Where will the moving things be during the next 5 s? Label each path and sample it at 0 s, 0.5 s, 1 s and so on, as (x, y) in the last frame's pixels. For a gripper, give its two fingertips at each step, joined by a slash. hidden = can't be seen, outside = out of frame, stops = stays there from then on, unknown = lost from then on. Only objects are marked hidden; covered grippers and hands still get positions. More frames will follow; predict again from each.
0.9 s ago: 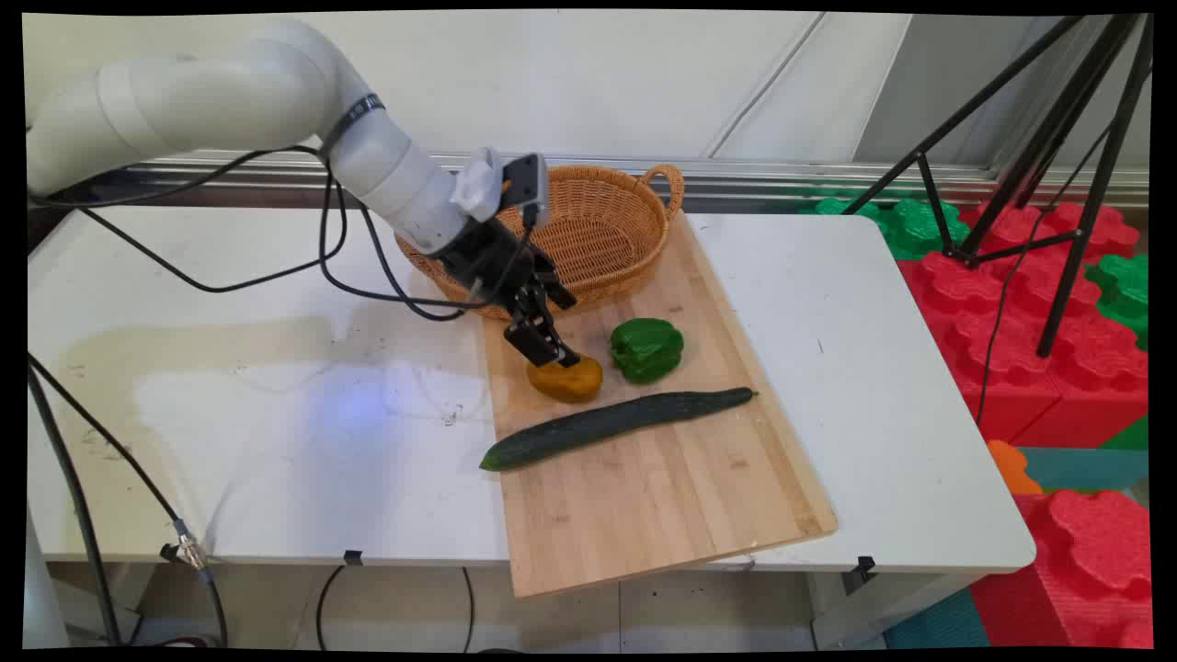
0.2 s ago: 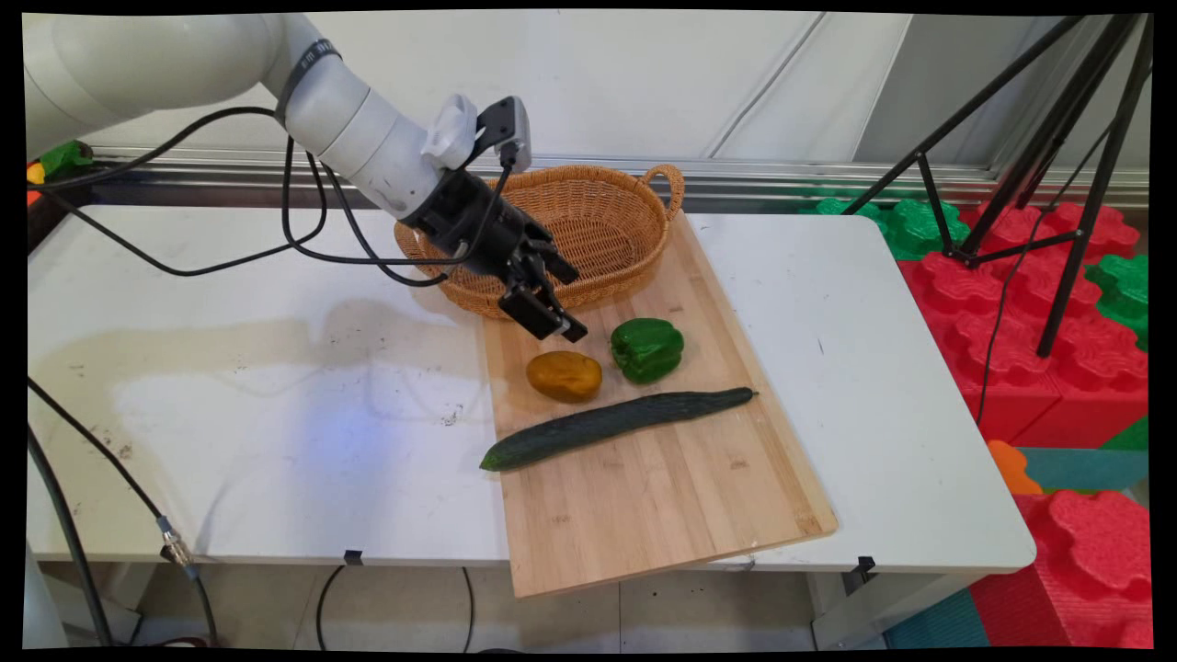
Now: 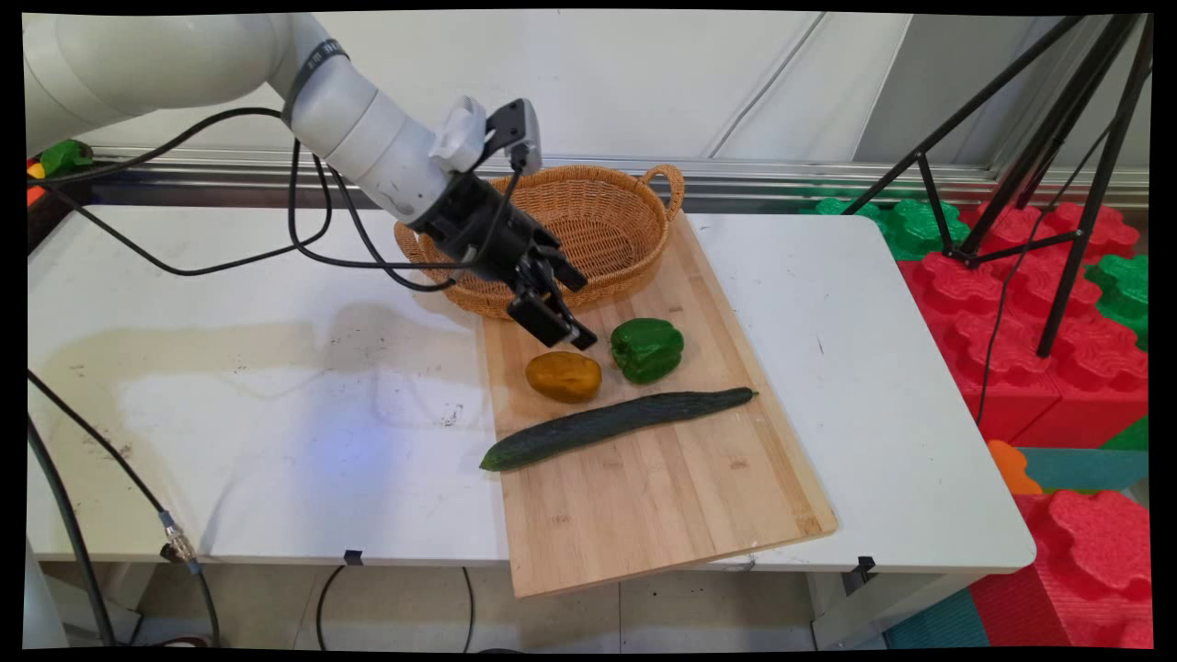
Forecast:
dark green cucumber: (612, 419) (612, 419) (612, 419) (612, 419) (612, 419) (614, 424) (617, 421) (621, 408) (625, 386) (617, 345) (593, 284)
black robot gripper: (588, 342)/(583, 283) (608, 378)/(599, 318) (627, 414)/(615, 352) (635, 440)/(622, 378) (636, 453)/(622, 393) (633, 443)/(624, 405) (635, 432)/(628, 403) (640, 417)/(633, 390) (645, 393)/(639, 367) (636, 351)/(632, 325) (611, 289)/(607, 264)

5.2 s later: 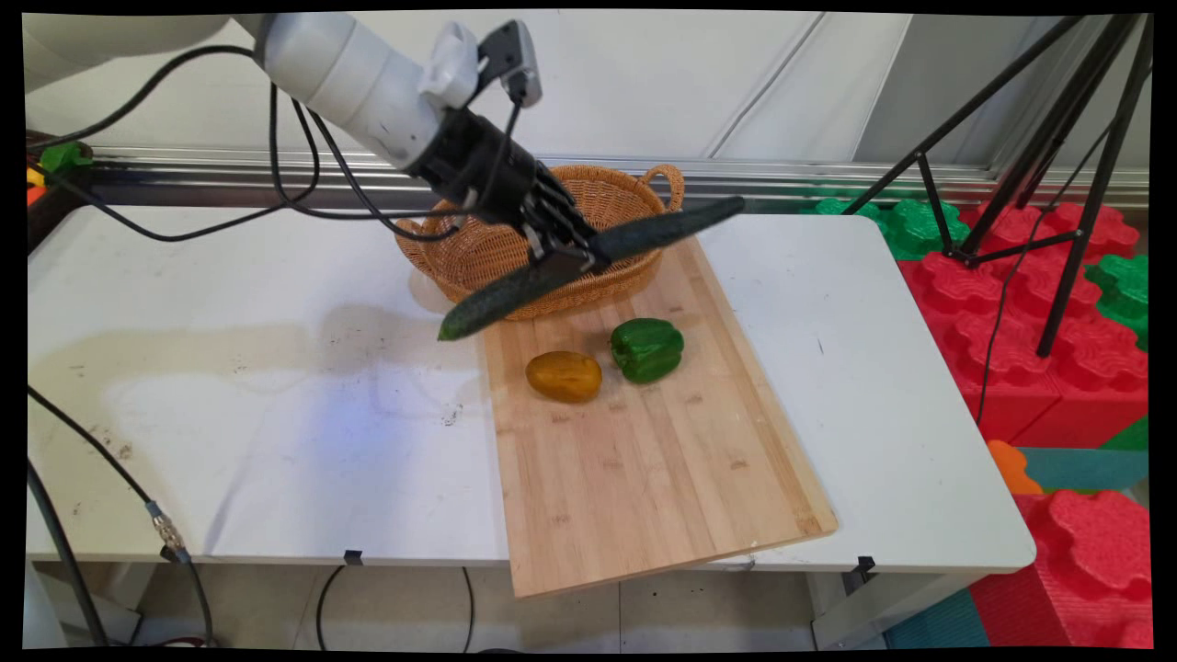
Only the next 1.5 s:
dark green cucumber: (583, 257) (573, 238) (562, 219) (555, 206)
black robot gripper: (600, 263)/(596, 237) (587, 244)/(583, 219) (575, 226)/(571, 200) (566, 213)/(563, 188)

